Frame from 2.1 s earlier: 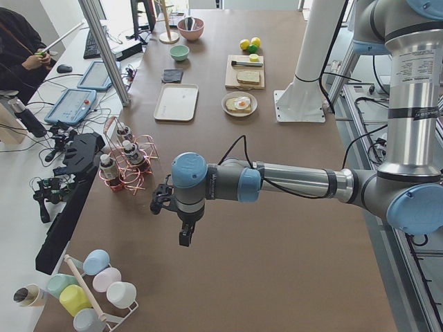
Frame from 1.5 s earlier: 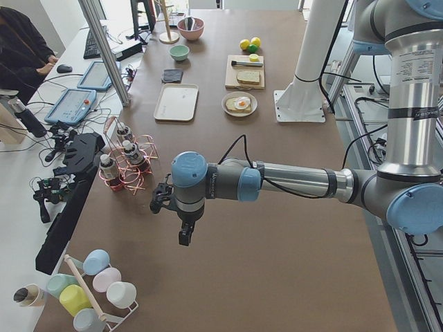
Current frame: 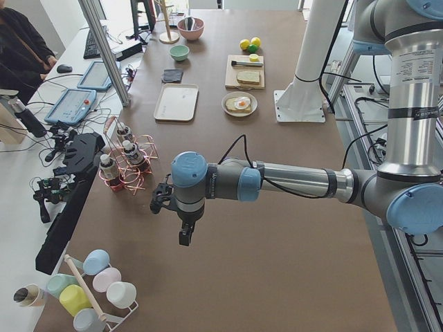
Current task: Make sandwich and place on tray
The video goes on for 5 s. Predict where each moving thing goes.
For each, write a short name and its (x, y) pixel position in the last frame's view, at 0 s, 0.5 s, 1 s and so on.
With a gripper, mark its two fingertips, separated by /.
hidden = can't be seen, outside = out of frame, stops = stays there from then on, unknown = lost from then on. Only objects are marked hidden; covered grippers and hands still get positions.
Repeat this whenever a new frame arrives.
robot's left gripper: (187, 241)/(195, 216) (187, 241)/(195, 216) (187, 240)/(195, 215) (187, 240)/(195, 215) (188, 241)/(195, 216) (186, 238)/(194, 213) (187, 237)/(195, 213) (184, 225)/(194, 202) (166, 170)/(182, 154) (165, 142)/(179, 129) (176, 125)/(186, 110)

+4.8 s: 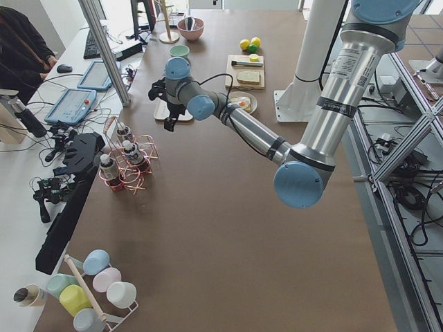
robot's left gripper: (171, 131)/(182, 117) (180, 122)/(190, 107) (184, 119)/(192, 104) (188, 120)/(193, 104) (194, 122)/(198, 106) (195, 122)/(199, 106) stops
robot's right gripper: (216, 7)/(218, 3) (215, 14)/(216, 11) (215, 28)/(216, 26) (219, 46)/(219, 44) (229, 63)/(229, 60) (240, 67)/(240, 65) (246, 71)/(245, 69) (247, 74)/(247, 72) stops

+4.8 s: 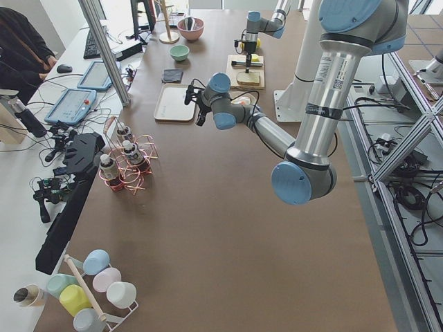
plain bread slice: (248, 78) (245, 72) (243, 71) (241, 79) (239, 86) (239, 94) (240, 98) (240, 100) (240, 100) (240, 100) hidden
robot's left gripper: (197, 124)/(201, 108) (197, 123)/(201, 108) (197, 124)/(201, 108) (198, 125)/(202, 110) (198, 125)/(202, 109) (198, 126)/(202, 110) (198, 126)/(202, 110) (198, 126)/(202, 110) (198, 126)/(202, 110) (199, 122)/(203, 106) (213, 114)/(215, 99)
robot's right gripper: (247, 75)/(247, 75) (246, 70)/(246, 70) (243, 63)/(243, 63) (237, 69)/(238, 69) (238, 81)/(238, 82) (237, 89)/(237, 89) (238, 94)/(238, 94) (239, 95)/(240, 95) (237, 93)/(239, 93) (234, 84)/(237, 85) (218, 69)/(223, 68)

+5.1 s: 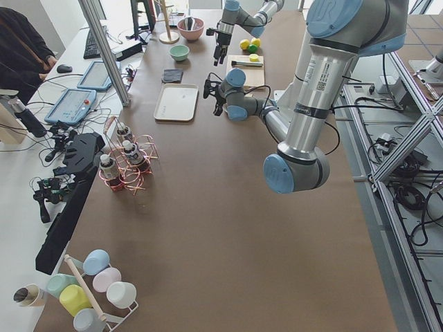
plain bread slice: hidden hidden (240, 100) (240, 100) (240, 100) (240, 100) (240, 100) (240, 100) (239, 99) (238, 98) (229, 89)
round white plate: (239, 104) (239, 104) (239, 104) (239, 104) (239, 104) (239, 104) (239, 104) (239, 104) (239, 103) (238, 101) (229, 92)
bread slice with fried egg: hidden hidden (239, 104) (239, 104) (239, 104) (239, 104) (239, 104) (239, 104) (238, 104) (237, 102) (228, 93)
robot's left gripper: (214, 114)/(217, 98) (227, 112)/(229, 98) (230, 115)/(232, 102) (230, 115)/(231, 108) (233, 117)/(234, 110) (234, 118)/(234, 111) (235, 118)/(236, 112) (234, 119)/(235, 114) (235, 117)/(235, 116) (234, 114)/(234, 114) (229, 108)/(229, 108)
robot's right gripper: (216, 68)/(221, 66) (209, 59)/(212, 53) (208, 52)/(210, 44) (208, 46)/(209, 39) (207, 39)/(208, 33) (207, 37)/(208, 31) (207, 36)/(208, 30) stops

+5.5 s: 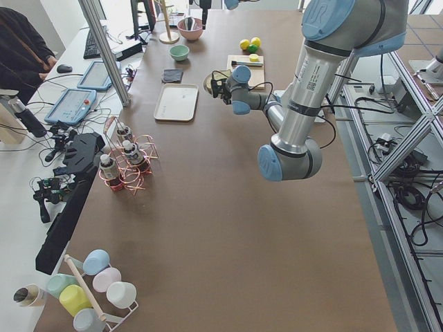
plain bread slice: (219, 81) (206, 82) (192, 84) (180, 86) (170, 89) (174, 94) (176, 97) stops
round white plate: (220, 83) (207, 84) (194, 85) (181, 87) (172, 91) (175, 96) (177, 99) stops
bread slice with fried egg: (219, 84) (206, 85) (193, 86) (181, 88) (171, 92) (174, 97) (177, 100) stops
robot's left gripper: (222, 99)/(222, 98) (215, 95)/(215, 95) (204, 97)/(203, 96) (187, 101)/(187, 101) (180, 104)/(180, 103) (184, 107)/(184, 106) (185, 111)/(185, 110) (184, 111)/(184, 111) (186, 114)/(182, 107) (183, 110)/(177, 97) (177, 112)/(174, 97)
robot's right gripper: (205, 32)/(206, 25) (207, 24)/(206, 17) (212, 14)/(212, 8) (216, 10)/(215, 4) stops

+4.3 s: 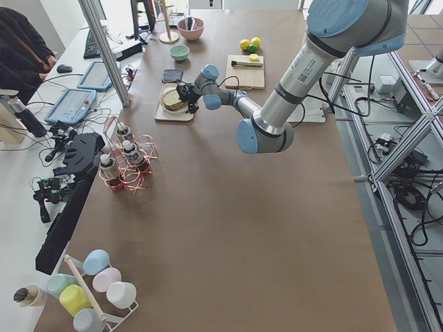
robot's left gripper: (185, 113)/(180, 102) (181, 110)/(176, 96) (173, 116)/(171, 101) (168, 131)/(170, 115) (158, 145)/(162, 127) (157, 175)/(162, 154) (152, 211)/(163, 188) (161, 225)/(172, 201) (174, 233)/(183, 209) (178, 236)/(187, 212) (180, 238)/(189, 214)
robot's right gripper: (213, 9)/(212, 3) (213, 9)/(212, 3) (213, 8)/(212, 2) (213, 8)/(213, 2) (214, 8)/(213, 2) (215, 8)/(214, 3) (215, 8)/(214, 3) (215, 7)/(215, 1) (219, 7)/(219, 1) (221, 5)/outside (216, 7)/(217, 2)

